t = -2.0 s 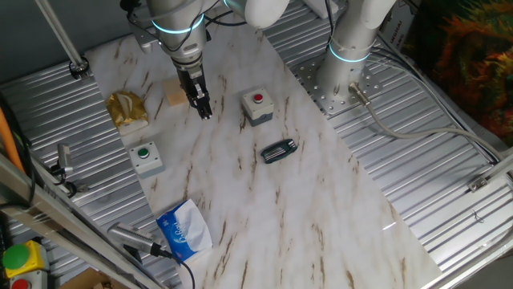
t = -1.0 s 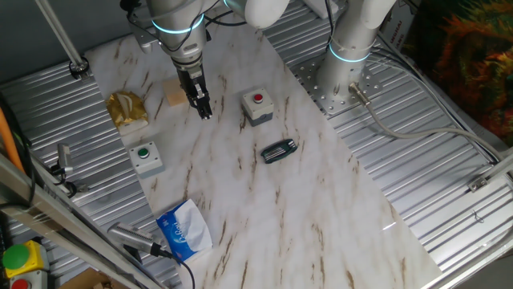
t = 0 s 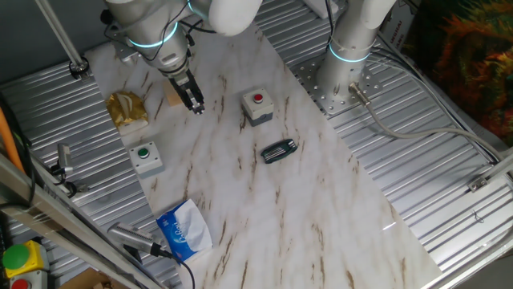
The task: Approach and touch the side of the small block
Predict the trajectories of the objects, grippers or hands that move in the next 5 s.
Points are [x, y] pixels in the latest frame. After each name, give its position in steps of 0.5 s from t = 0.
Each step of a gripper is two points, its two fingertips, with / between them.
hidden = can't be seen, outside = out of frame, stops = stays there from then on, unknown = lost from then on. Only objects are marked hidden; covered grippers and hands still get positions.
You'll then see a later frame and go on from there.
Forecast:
gripper: [201, 113]/[196, 103] [200, 108]/[200, 108] [197, 117]/[197, 117] [195, 122]/[195, 122] [189, 114]/[189, 114] [179, 110]/[179, 110] [177, 107]/[177, 107] stops

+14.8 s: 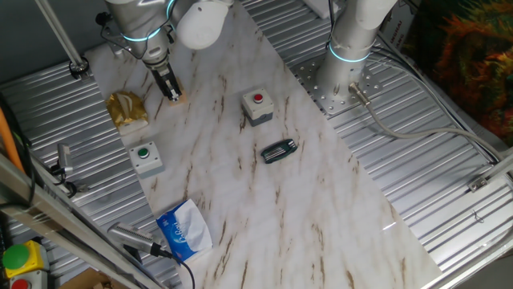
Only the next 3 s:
gripper: [175, 102]/[175, 102] [175, 103]/[175, 103] [177, 104]/[177, 104] [182, 108]/[182, 108] [189, 107]/[189, 107] stops

